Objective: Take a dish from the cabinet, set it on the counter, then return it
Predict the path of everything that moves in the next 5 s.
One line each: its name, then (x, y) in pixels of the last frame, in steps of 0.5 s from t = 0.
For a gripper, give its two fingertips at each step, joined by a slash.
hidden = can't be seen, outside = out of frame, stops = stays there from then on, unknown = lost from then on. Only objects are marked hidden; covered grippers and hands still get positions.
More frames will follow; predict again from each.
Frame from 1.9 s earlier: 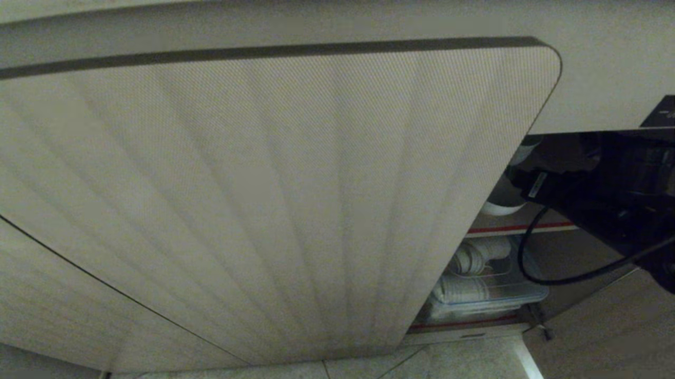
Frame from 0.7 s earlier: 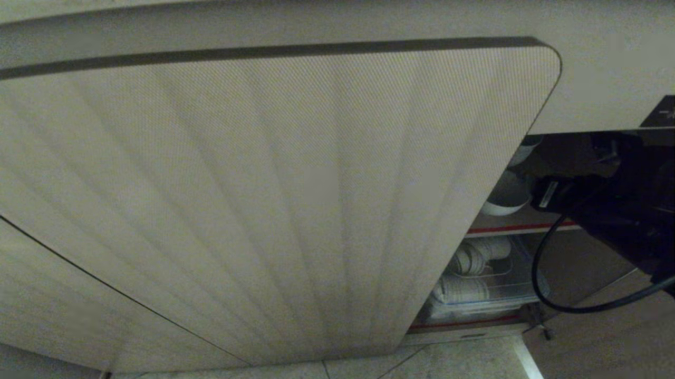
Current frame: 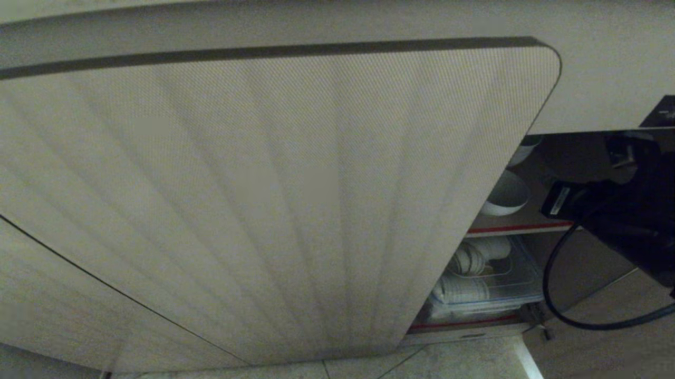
robot's right gripper: (539, 176)/(541, 176) (547, 180)/(549, 180) (563, 188)/(565, 188) (586, 204)/(589, 204) (620, 241)/(622, 241) (668, 272)/(671, 272) outside outside outside outside outside

